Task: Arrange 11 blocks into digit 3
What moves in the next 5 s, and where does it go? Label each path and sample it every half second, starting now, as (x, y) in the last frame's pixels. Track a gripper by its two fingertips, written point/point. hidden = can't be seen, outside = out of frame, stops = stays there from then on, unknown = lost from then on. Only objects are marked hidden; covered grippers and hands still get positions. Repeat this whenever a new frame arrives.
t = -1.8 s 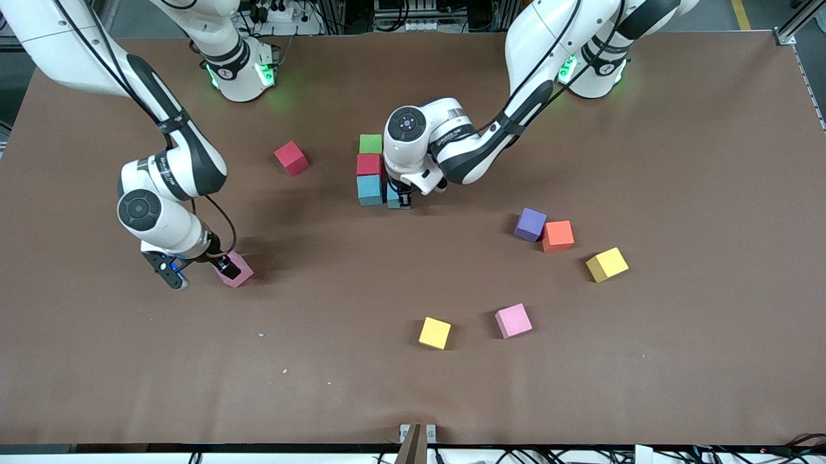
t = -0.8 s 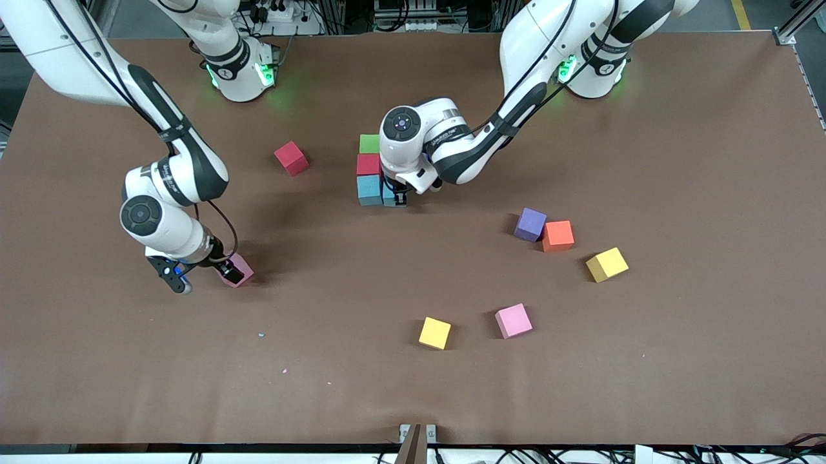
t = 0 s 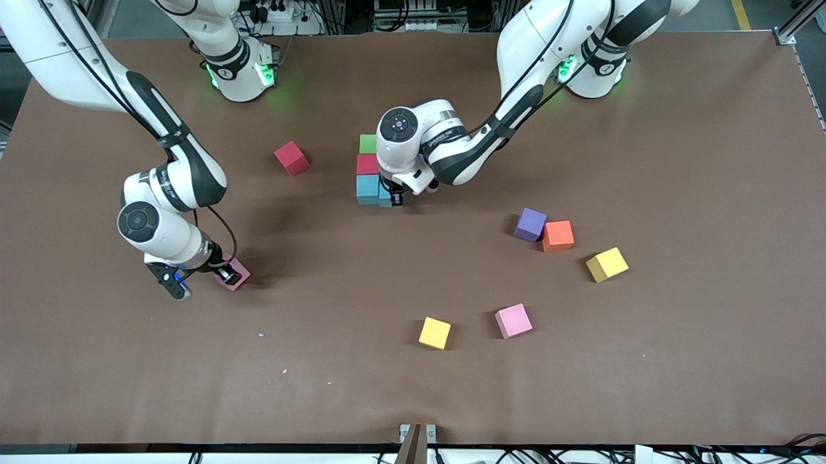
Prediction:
pink block: (232, 273) (275, 267) (311, 253) (344, 228) (358, 218) (366, 214) stops
pink block: (514, 321) (514, 321) (514, 321) (514, 321) (514, 321) (514, 321) (514, 321) (514, 321) (514, 321) (504, 308) (483, 275)
robot's left gripper: (395, 201)/(393, 183) (393, 201)/(392, 177) (393, 206)/(391, 175) (432, 229)/(434, 195) (484, 275)/(501, 243) (502, 299)/(530, 275) (507, 323)/(536, 304) (505, 334)/(533, 315) (504, 333)/(526, 319) (501, 320)/(514, 304) (485, 288)/(491, 268)
robot's right gripper: (222, 263)/(236, 277) (266, 261)/(287, 266) (294, 250)/(316, 247) (331, 225)/(353, 221) (344, 215)/(366, 213) (352, 212)/(373, 210) (356, 214)/(376, 213) (355, 212)/(376, 211) (355, 212)/(376, 211) (353, 212)/(377, 211) (348, 214)/(382, 212)

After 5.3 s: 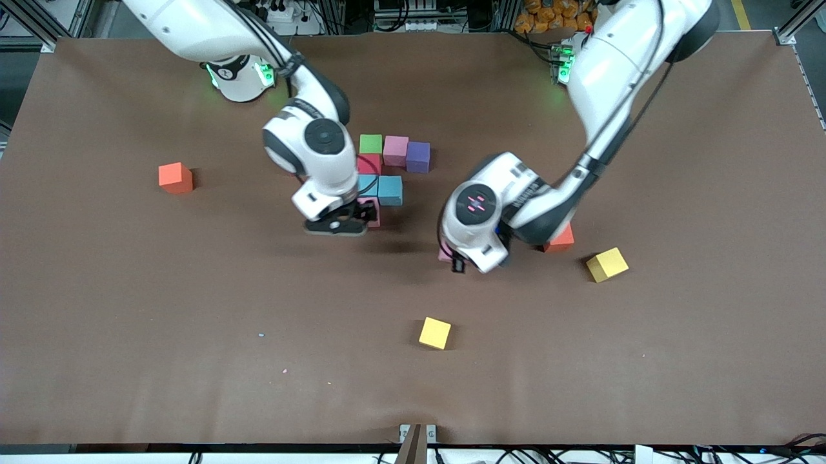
pink block: (453, 249) (432, 219) (430, 197) (424, 191) (422, 190) (419, 190) (417, 190) stops
robot's left gripper: (457, 262)/(459, 241) (436, 226)/(433, 208) (433, 203)/(430, 185) (427, 197)/(425, 179) (425, 197)/(424, 179) (424, 198)/(422, 180) (421, 198)/(420, 180) (417, 199)/(416, 181) stops
robot's right gripper: (329, 223)/(364, 224) (251, 235)/(287, 243) (213, 219)/(249, 219) (192, 221)/(230, 218) (177, 223)/(214, 218) (156, 220)/(190, 210) (142, 211)/(175, 200) (153, 200)/(185, 191) (144, 193)/(176, 183) stops

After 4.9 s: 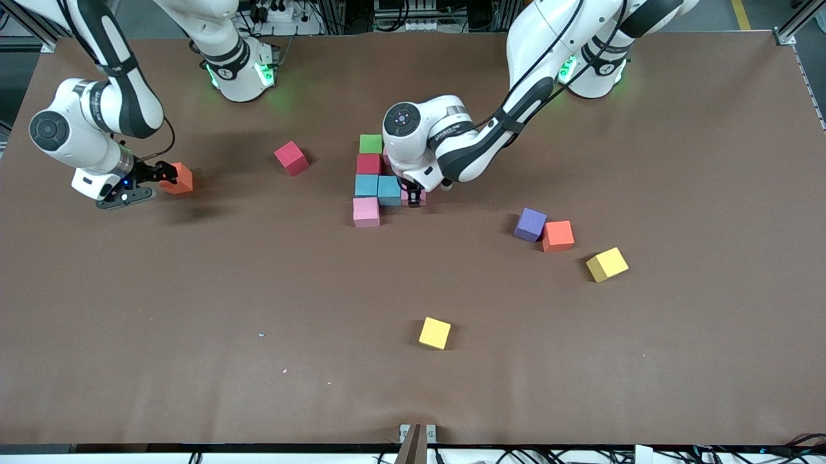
orange block: (176, 178) (177, 179) (177, 179) (177, 180) (182, 187) (197, 208) (247, 238) (314, 252) (355, 247) (363, 243) (365, 240)
robot's left gripper: (416, 202)/(415, 182) (414, 207)/(412, 177) (406, 206)/(406, 176) (429, 231)/(432, 199) (455, 270)/(468, 237) (483, 261)/(517, 243) (490, 240)/(527, 242) (496, 236)/(531, 246) (506, 234)/(540, 246) (508, 229)/(541, 242) (510, 226)/(542, 238)
robot's right gripper: (140, 190)/(172, 181) (152, 188)/(184, 180) (157, 184)/(188, 176) (157, 182)/(187, 175) (166, 183)/(184, 178) (183, 208)/(202, 202) (228, 239)/(247, 234) (304, 254)/(323, 255) (347, 244)/(366, 248) (350, 239)/(369, 243) (355, 238)/(373, 242)

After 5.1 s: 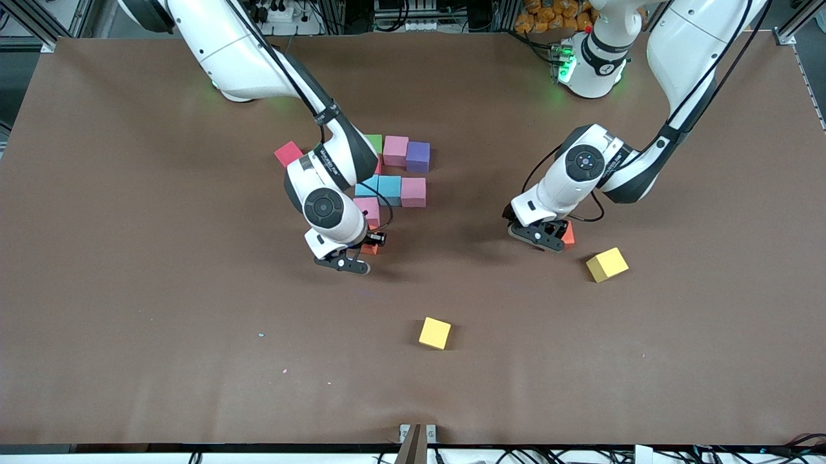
purple block: hidden (528, 226) (525, 226) (523, 223) (513, 223) (490, 225) (466, 227) (443, 230) (424, 239) (410, 245) (403, 246)
robot's left gripper: (511, 226)/(542, 238) (512, 223)/(543, 234) (509, 218)/(539, 227) (515, 218)/(534, 223) (498, 223)/(518, 222) (470, 229)/(487, 221) (457, 230)/(470, 218) (438, 236)/(447, 219) (422, 249)/(426, 231) (408, 254)/(411, 235) (402, 256)/(404, 237)
robot's right gripper: (355, 238)/(374, 242) (355, 238)/(373, 242) (355, 238)/(373, 241) (354, 239)/(373, 241) (353, 239)/(372, 241) (353, 238)/(372, 240) (342, 237)/(375, 241) (321, 245)/(357, 251) (233, 282)/(273, 286) (140, 271)/(188, 266) (113, 223)/(165, 214)

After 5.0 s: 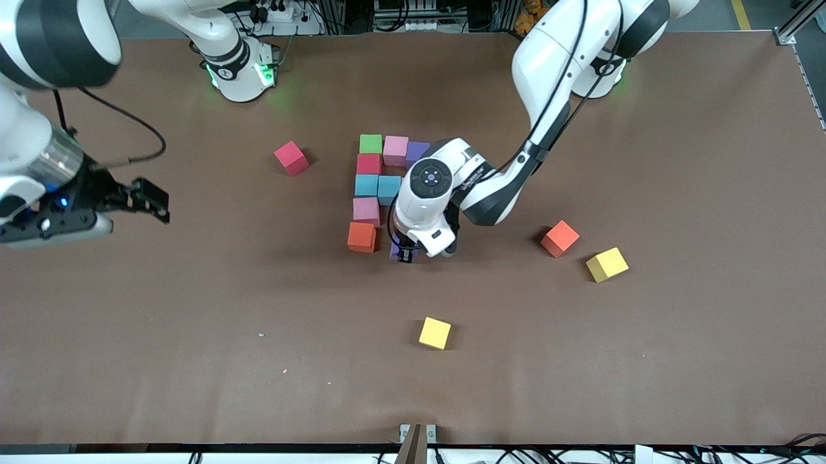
purple block: (404, 246) (397, 246) (392, 243) (389, 240) stops
robot's left gripper: (402, 256)/(404, 237) (396, 256)/(397, 237) (390, 252)/(392, 234) (388, 249)/(390, 231) (386, 247)/(389, 229) (386, 247)/(388, 229) (387, 248)/(389, 230) (388, 255)/(390, 225) (387, 250)/(393, 217) (414, 265)/(427, 233) (469, 257)/(492, 227)
robot's right gripper: (114, 227)/(166, 219) (133, 194)/(185, 181) (101, 192)/(155, 183) (45, 186)/(102, 181) (17, 182)/(74, 177) (22, 163)/(80, 160) (21, 162)/(78, 159) (6, 157)/(61, 154) stops

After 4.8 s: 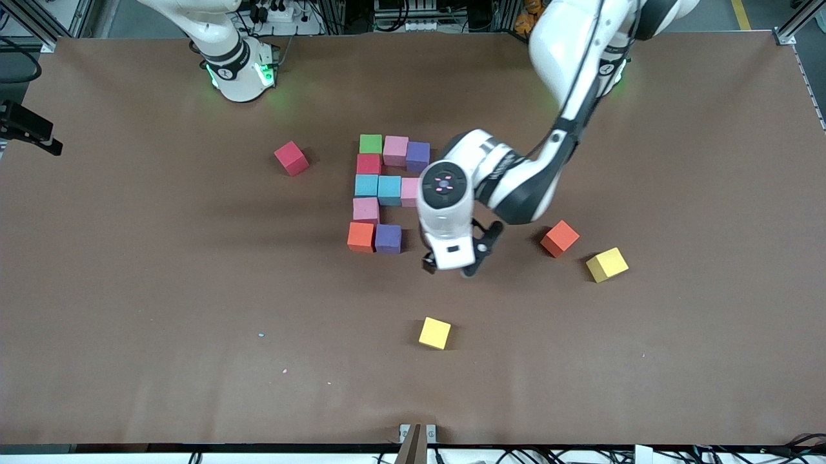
orange block: (559, 238) hidden (559, 238) (559, 238) (558, 238) (538, 241) (500, 243) (457, 243) (428, 243) (420, 242) (416, 241)
robot's left gripper: (437, 265)/(457, 234) (516, 247)/(539, 217) (555, 253)/(571, 222) (558, 254)/(576, 225) (554, 254)/(571, 227) (541, 248)/(552, 232) (483, 256)/(488, 236) (443, 254)/(447, 234) (427, 256)/(427, 236) (419, 251)/(419, 231) (416, 252)/(416, 232)

